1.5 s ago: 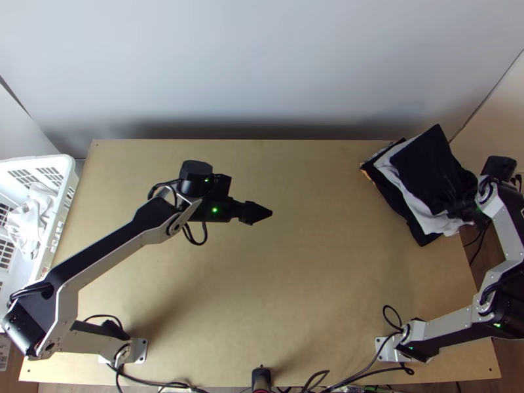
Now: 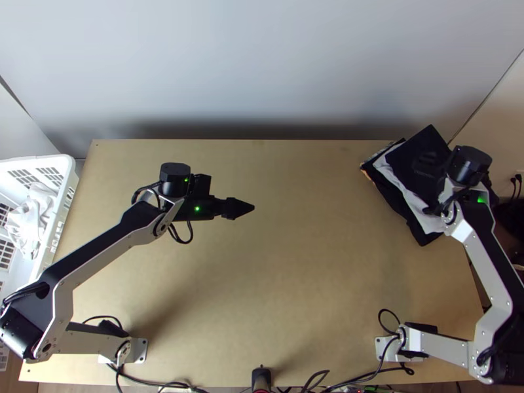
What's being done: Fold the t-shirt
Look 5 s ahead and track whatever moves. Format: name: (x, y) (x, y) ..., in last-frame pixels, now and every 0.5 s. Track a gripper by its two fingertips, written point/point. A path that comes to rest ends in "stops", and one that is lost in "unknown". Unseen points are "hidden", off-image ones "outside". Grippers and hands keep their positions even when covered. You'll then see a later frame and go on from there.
robot's left gripper: (239, 209)/(255, 211) (235, 210)/(251, 210) (232, 207)/(247, 207) (233, 203)/(249, 202) (232, 207)/(248, 206) (232, 208)/(247, 208) (232, 208)/(247, 208) (230, 209)/(246, 209) (228, 203)/(244, 204) (197, 179)/(219, 184) (123, 201)/(150, 203)
robot's right gripper: (428, 150)/(463, 159) (417, 147)/(448, 152) (408, 159)/(436, 165) (400, 169)/(427, 176) (421, 136)/(451, 144) (453, 138)/(486, 148) (449, 172)/(479, 183) (438, 183)/(466, 194) (459, 146)/(492, 157) (403, 130)/(445, 132) (386, 190)/(421, 197)

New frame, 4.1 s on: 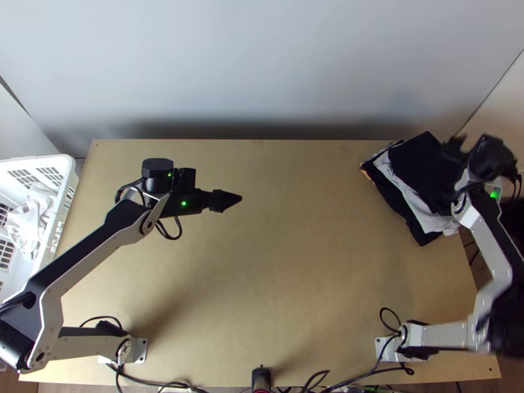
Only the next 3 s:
robot's left gripper: (226, 200)/(243, 201) (184, 179)/(207, 183) (109, 208)/(137, 211) (100, 225)/(128, 226) (117, 241)/(143, 240) (119, 244)/(145, 243) (119, 245)/(145, 244)
robot's right gripper: (461, 132)/(496, 143) (396, 144)/(436, 147) (386, 198)/(421, 203) (411, 219)/(450, 222) (394, 232)/(427, 237) (389, 240)/(418, 247) (388, 240)/(418, 247)

